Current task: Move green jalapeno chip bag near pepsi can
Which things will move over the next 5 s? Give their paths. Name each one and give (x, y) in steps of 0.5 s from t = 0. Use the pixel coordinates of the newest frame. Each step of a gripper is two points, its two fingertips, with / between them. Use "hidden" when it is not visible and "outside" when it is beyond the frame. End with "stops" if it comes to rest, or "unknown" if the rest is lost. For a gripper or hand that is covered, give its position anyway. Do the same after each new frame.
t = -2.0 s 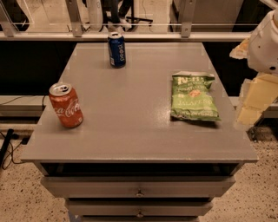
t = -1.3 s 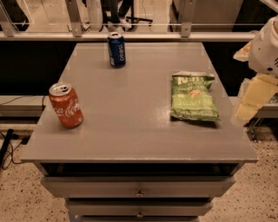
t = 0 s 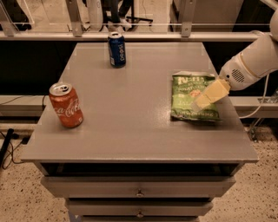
green jalapeno chip bag: (194, 96) (191, 96) (189, 97) (189, 97) (189, 97) (190, 93) (203, 83) stops
robot gripper: (194, 108)/(201, 100) (188, 97)/(191, 90) (192, 83)/(192, 80) (190, 82)/(191, 79) (189, 83)/(190, 80) (182, 87)/(187, 83) (175, 88)/(185, 82) (175, 87)/(184, 80) (176, 85)/(184, 78) (182, 83)/(189, 77) (185, 84)/(192, 78)

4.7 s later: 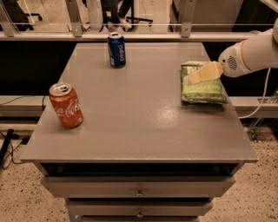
green jalapeno chip bag: (203, 83) (203, 83) (203, 83) (201, 81) (200, 79) (189, 61) (180, 55) (169, 55) (152, 55) (145, 58) (139, 62)
robot gripper: (184, 82)/(191, 76) (186, 84)/(193, 79) (189, 87)/(195, 81) (191, 84)/(195, 80) (194, 80)/(196, 78) (184, 61)/(186, 59) (175, 55)/(177, 52) (164, 54)/(166, 51) (148, 53)/(149, 50) (140, 54)/(143, 50) (133, 55)/(136, 51)

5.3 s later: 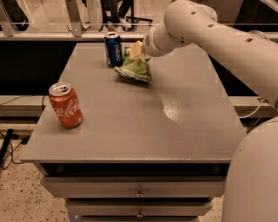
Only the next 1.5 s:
robot gripper: (128, 56)/(132, 51) (122, 54)/(137, 48) (137, 50)/(148, 46) (161, 47)/(169, 45)

